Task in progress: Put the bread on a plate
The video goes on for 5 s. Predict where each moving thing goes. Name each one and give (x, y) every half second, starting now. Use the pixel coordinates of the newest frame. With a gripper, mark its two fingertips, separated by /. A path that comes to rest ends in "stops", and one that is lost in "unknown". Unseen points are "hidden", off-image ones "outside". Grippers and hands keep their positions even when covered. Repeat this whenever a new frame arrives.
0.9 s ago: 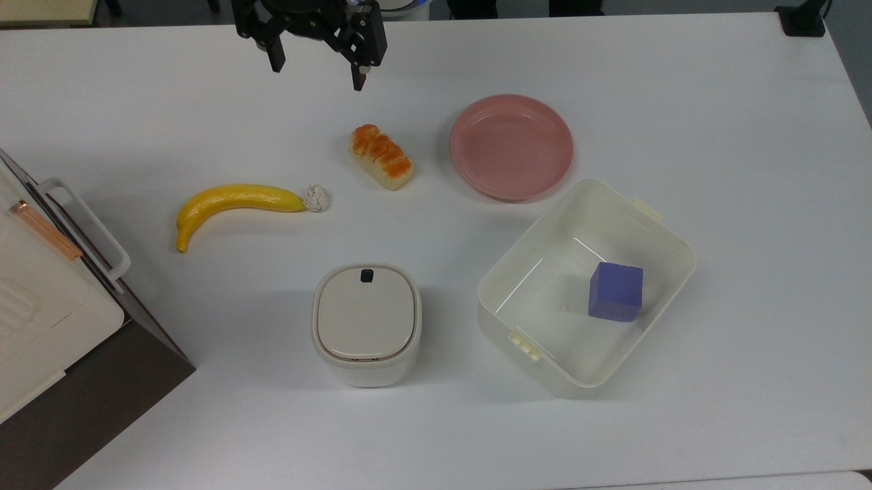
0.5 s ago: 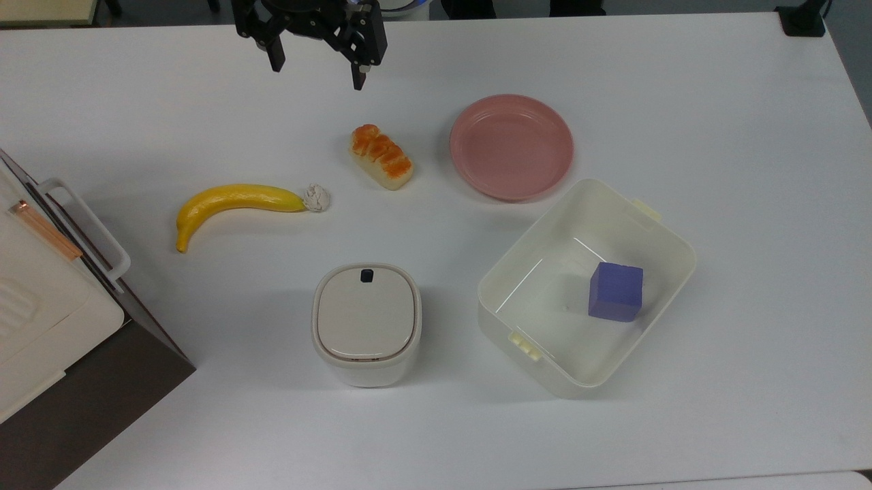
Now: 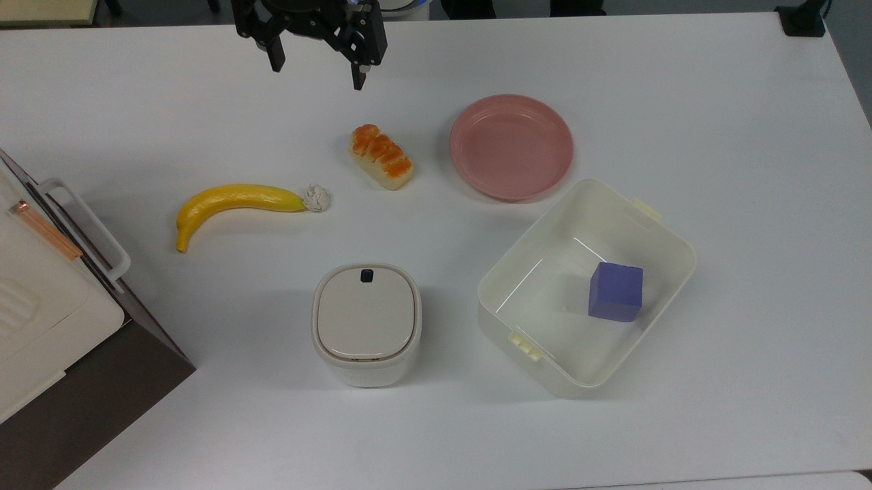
golden bread roll: (381, 157) (381, 157) (381, 157) (381, 157) (380, 157) (377, 157) (374, 160) (397, 156) (432, 144) (490, 127) (528, 134)
gripper: (282, 65)/(356, 82) (288, 67)/(362, 82) (321, 86)/(392, 95) (366, 111)/(425, 103) (379, 161)/(429, 146) (383, 172)/(413, 163) (395, 169)/(396, 169) (404, 165)/(405, 164) (440, 131)/(441, 131) (502, 118)/(503, 118) (512, 119)/(543, 112)

